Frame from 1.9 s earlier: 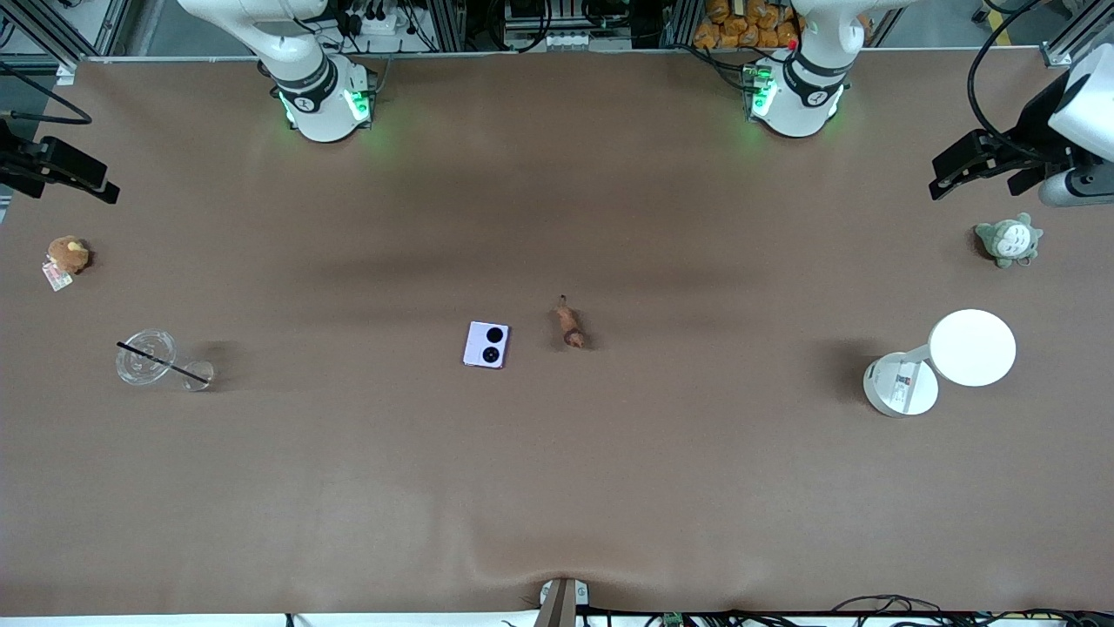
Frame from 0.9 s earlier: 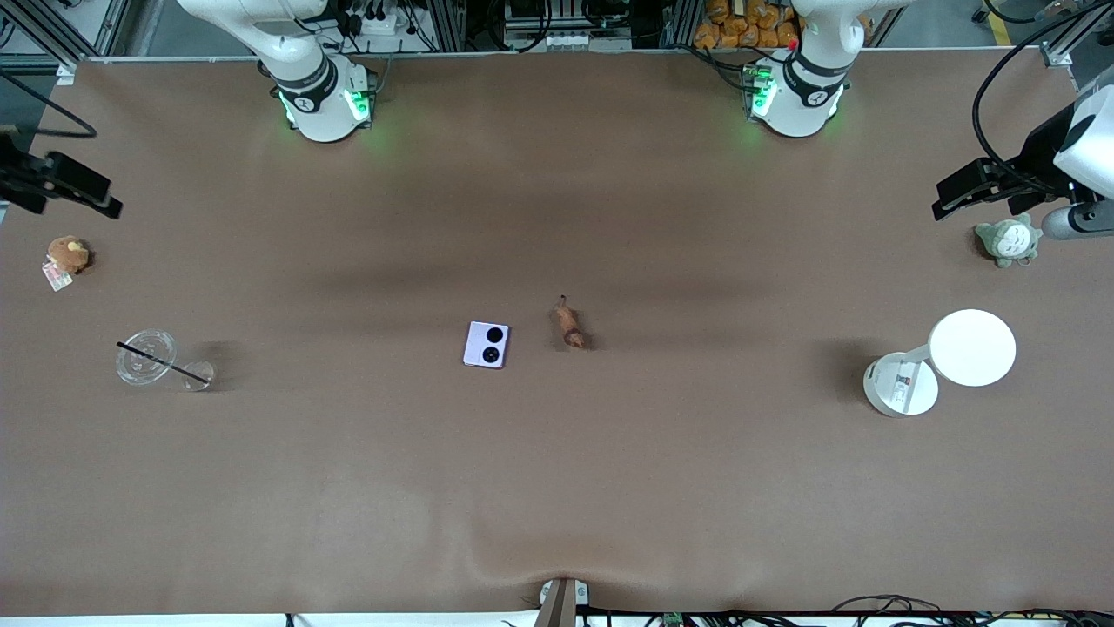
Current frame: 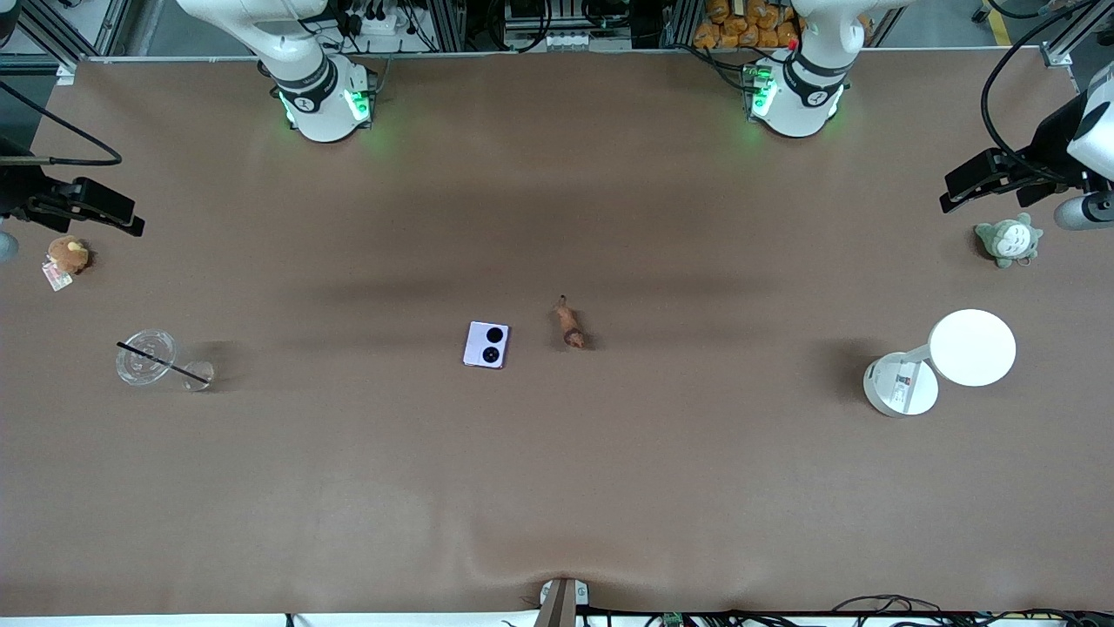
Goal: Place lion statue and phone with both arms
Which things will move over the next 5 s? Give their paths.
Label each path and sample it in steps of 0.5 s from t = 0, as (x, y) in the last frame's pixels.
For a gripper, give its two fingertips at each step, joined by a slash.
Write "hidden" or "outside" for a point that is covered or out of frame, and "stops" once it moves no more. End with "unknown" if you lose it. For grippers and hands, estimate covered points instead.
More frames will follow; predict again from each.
robot's left gripper: (946, 209)/(1017, 202) (945, 210)/(1015, 203) (942, 212)/(1012, 205) (935, 224)/(1005, 218) (897, 255)/(965, 253) (797, 309)/(857, 306) (686, 326)/(742, 320) (620, 330)/(671, 318) (562, 342)/(606, 324) (559, 348)/(599, 329) (571, 348)/(590, 339)
robot's right gripper: (71, 226)/(140, 229) (71, 226)/(139, 229) (65, 231)/(134, 234) (68, 231)/(137, 234) (51, 231)/(122, 233) (41, 239)/(113, 241) (33, 276)/(106, 279) (21, 327)/(95, 330) (40, 345)/(112, 349) (101, 350)/(170, 351) (173, 365)/(237, 361)

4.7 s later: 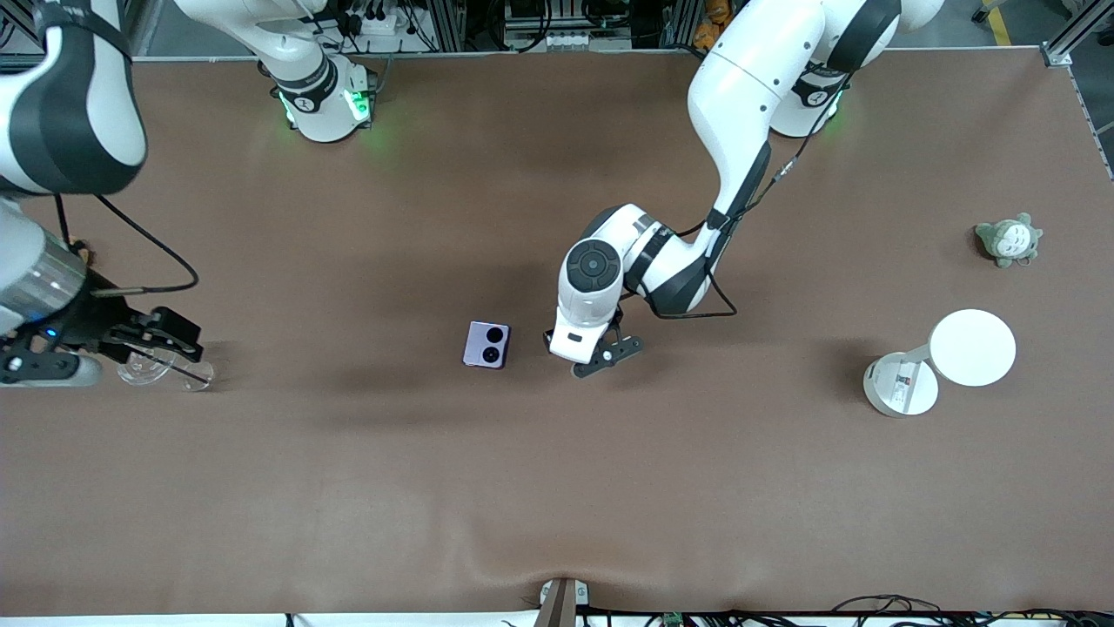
brown lion statue: hidden hidden hidden hidden (822, 338) (853, 363) (849, 368) stops
lavender flip phone: (486, 345) (486, 345) (486, 345) (486, 345) (486, 345) (486, 345) (486, 345) (486, 345) (484, 348) (432, 372) (326, 396)
robot's left gripper: (562, 348)/(598, 331) (573, 348)/(589, 341) (618, 350)/(637, 347) (733, 350)/(754, 351) (804, 368)/(824, 372) (835, 387)/(854, 392) (839, 390)/(858, 395) (831, 391)/(867, 402) (848, 374)/(902, 387) (836, 332)/(897, 338) (885, 297)/(955, 300)
robot's right gripper: (131, 358)/(197, 357) (220, 368)/(281, 362) (328, 367)/(380, 356) (379, 369)/(426, 360) (426, 359)/(473, 358) (456, 346)/(501, 347) (460, 344)/(504, 348) (464, 344)/(508, 350) (470, 344)/(511, 349) (423, 372)/(461, 373) (303, 409)/(342, 403)

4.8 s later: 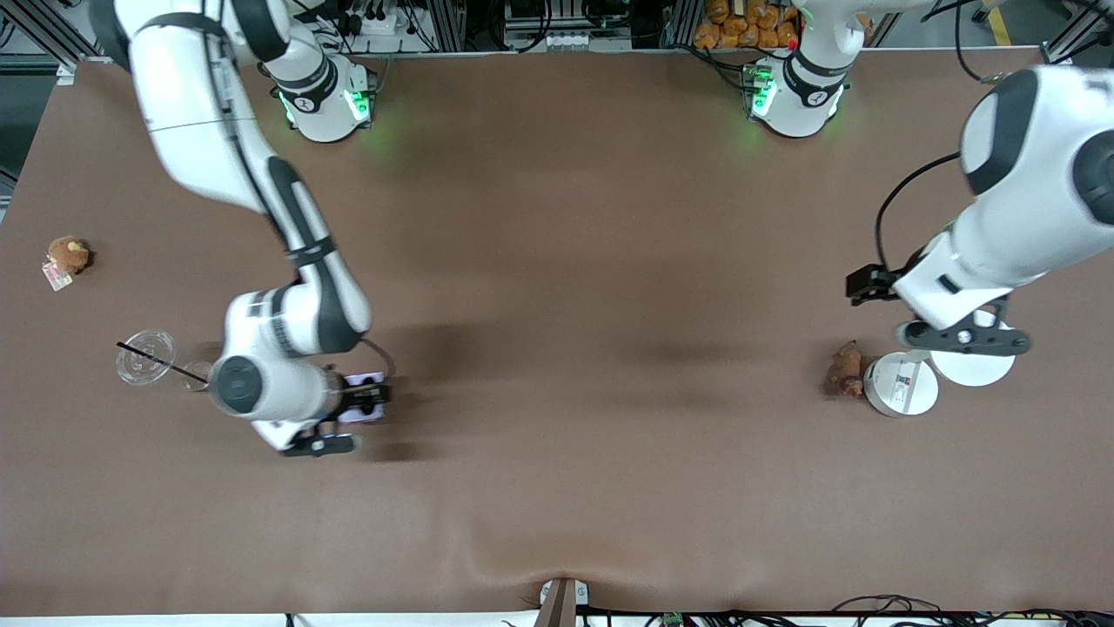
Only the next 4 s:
lavender flip phone: (360, 397) (278, 394) (269, 385) (259, 376) stops
robot's left gripper: (857, 303)/(923, 308) (913, 275)/(985, 275) (942, 191)/(1021, 190) (941, 134)/(1017, 131) (940, 130)/(1016, 128) (928, 129)/(1004, 128) (929, 129)/(1005, 128) (945, 126)/(1021, 122) (963, 125)/(1040, 120)
robot's right gripper: (344, 401)/(383, 397) (264, 397)/(303, 394) (240, 378)/(278, 379) (241, 376)/(279, 377) (237, 379)/(281, 380) (180, 407)/(233, 406) (97, 317)/(160, 312) (56, 214)/(122, 213) (34, 174)/(104, 176)

